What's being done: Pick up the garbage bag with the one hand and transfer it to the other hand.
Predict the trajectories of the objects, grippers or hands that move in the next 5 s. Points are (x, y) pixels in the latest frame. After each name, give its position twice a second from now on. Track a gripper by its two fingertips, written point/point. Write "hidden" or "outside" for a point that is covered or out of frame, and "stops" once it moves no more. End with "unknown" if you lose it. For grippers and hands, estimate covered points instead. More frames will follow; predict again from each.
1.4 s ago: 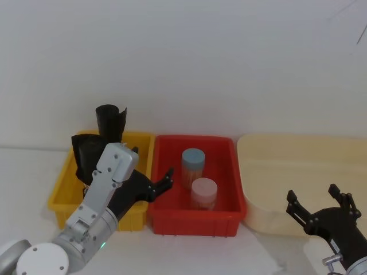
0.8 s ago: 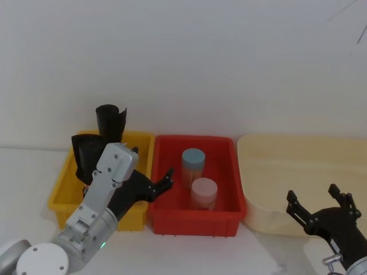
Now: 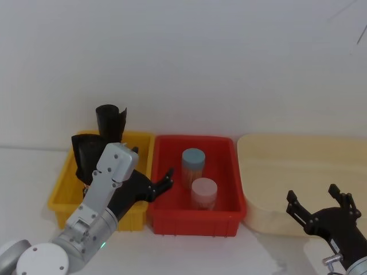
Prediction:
robot's right gripper: (289, 194)/(329, 186) (289, 194)/(329, 186) (289, 194)/(329, 186) (280, 195)/(318, 185) (250, 199)/(285, 182) (225, 203)/(254, 182) (212, 199)/(238, 177) (203, 195)/(228, 173) (195, 195)/(220, 174) (190, 195)/(212, 175) (191, 192)/(207, 178)

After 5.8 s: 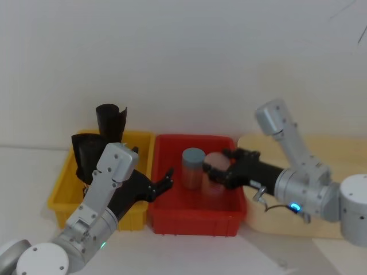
pink-lidded toothpick jar: (215, 174) (257, 143) (293, 125) (282, 152) (263, 166) (259, 162) stops
robot's left gripper: (139, 146)/(173, 167) (139, 146)/(173, 167) (139, 146)/(173, 167) (139, 146)/(173, 167) (139, 146)/(173, 167) (140, 146)/(174, 168) (133, 157)/(167, 179) (99, 170)/(135, 191) (85, 178)/(122, 198) (71, 165)/(109, 184) (67, 154)/(104, 171)
robot's right gripper: (204, 166)/(221, 153) (248, 120)/(268, 107) (288, 113)/(310, 102) (273, 143)/(293, 132) (259, 157)/(288, 141) (256, 161)/(285, 144) stops

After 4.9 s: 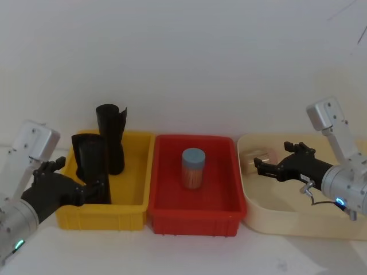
black garbage bag roll: (93, 171) (93, 171) (95, 170) (99, 163) (103, 156) (117, 137) (151, 121) (183, 119) (201, 114) (207, 110) (207, 109)
robot's left gripper: (66, 156)/(104, 174) (71, 147)/(107, 163) (80, 139)/(114, 155) (90, 139)/(112, 150) (94, 137)/(112, 146) (111, 103)/(130, 112) (147, 83)/(164, 93) (189, 88)/(204, 100) (206, 81)/(222, 92) (212, 78)/(228, 90) (214, 77)/(229, 89)
robot's right gripper: (255, 162)/(284, 145) (255, 162)/(284, 145) (255, 162)/(284, 145) (255, 162)/(284, 145) (255, 162)/(284, 145) (255, 162)/(284, 145) (255, 162)/(284, 145) (255, 162)/(284, 145) (254, 162)/(282, 145) (233, 146)/(261, 130) (213, 131)/(240, 117)

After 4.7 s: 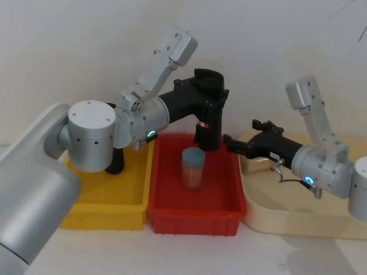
black garbage bag roll: (209, 110) (206, 108) (205, 109) (204, 110) (203, 110) (202, 111) (206, 111) (229, 113) (269, 123) (302, 160) (300, 181)
robot's left gripper: (213, 78)/(229, 89) (214, 77)/(230, 89) (215, 77)/(230, 89) (215, 77)/(230, 88) (215, 77)/(230, 89) (215, 77)/(230, 89) (213, 76)/(232, 89) (207, 72)/(237, 94) stops
robot's right gripper: (224, 138)/(252, 123) (205, 129)/(232, 115) (191, 131)/(216, 117) (183, 130)/(209, 116) (177, 127)/(203, 113) (178, 124)/(196, 115) (183, 122)/(197, 115) (207, 121)/(222, 115) (249, 129)/(265, 125) (287, 149)/(308, 144) (298, 161)/(331, 154)

